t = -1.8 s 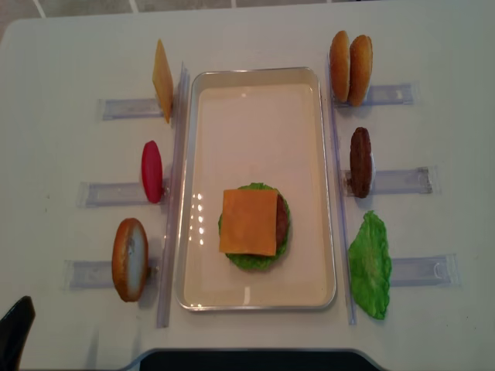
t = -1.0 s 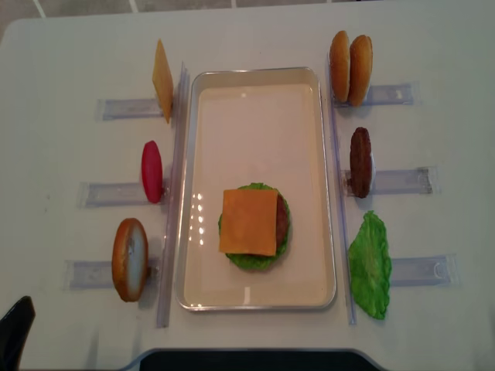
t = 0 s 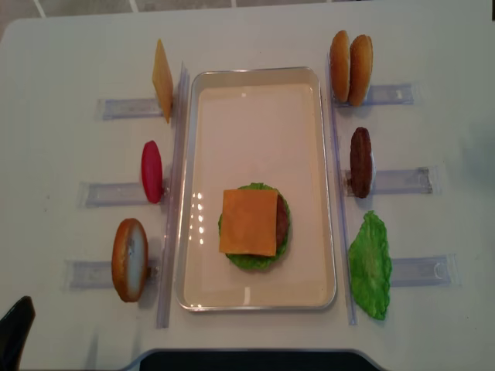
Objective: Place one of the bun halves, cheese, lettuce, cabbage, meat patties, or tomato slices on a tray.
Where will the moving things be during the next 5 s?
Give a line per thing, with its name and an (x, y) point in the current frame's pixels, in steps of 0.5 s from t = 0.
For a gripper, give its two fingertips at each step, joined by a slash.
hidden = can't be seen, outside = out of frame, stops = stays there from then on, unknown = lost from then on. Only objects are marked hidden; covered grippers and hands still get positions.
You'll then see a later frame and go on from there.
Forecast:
right gripper: outside outside (466, 5)/(493, 6) (423, 11)/(452, 13) (380, 18)/(408, 19) (342, 23)/(371, 24) (329, 20)/(357, 21) (326, 18)/(355, 18) (324, 41)/(351, 40) (324, 52)/(351, 50) (327, 60)/(350, 57)

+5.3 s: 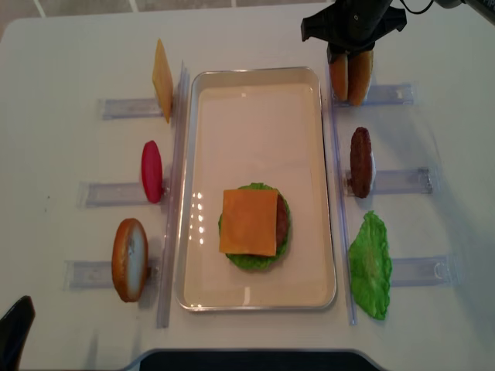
sesame top bun: (339, 66) (336, 61) (331, 56) (322, 54) (300, 81) (287, 116) (273, 151) (259, 180) (251, 196) (250, 203) (250, 201)
right gripper: (330, 63)/(349, 59) (328, 56)/(347, 53) (323, 50)/(343, 49) (313, 46)/(335, 46) (294, 68)/(318, 72) (283, 103)/(306, 108) (272, 137)/(293, 143) (258, 167)/(280, 174) (250, 182)/(271, 189) (248, 189)/(269, 196) (248, 187)/(269, 194)

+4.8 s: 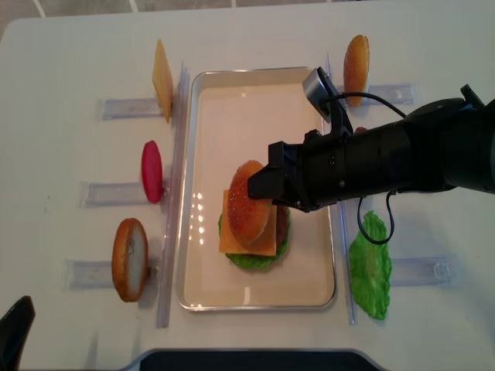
sesame top bun: (251, 202) (249, 200) (247, 202) (245, 208) (244, 212) (245, 215) (246, 216) (248, 213) (252, 210) (258, 210) (260, 213)
right gripper: (248, 188)/(269, 195) (247, 186)/(268, 193) (245, 188)/(266, 195) (243, 194)/(264, 201) (242, 198)/(264, 205) (243, 201)/(264, 207) (245, 202)/(266, 208) (247, 198)/(269, 205) (250, 193)/(272, 201) (255, 186)/(278, 197) (274, 171)/(293, 179)

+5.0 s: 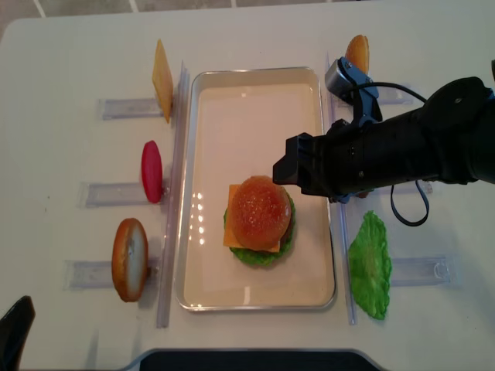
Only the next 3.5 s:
right gripper: (274, 173)/(292, 182) (281, 143)/(297, 145) (324, 128)/(335, 112) (425, 140)/(428, 112) (490, 161)/(488, 131) outside outside outside

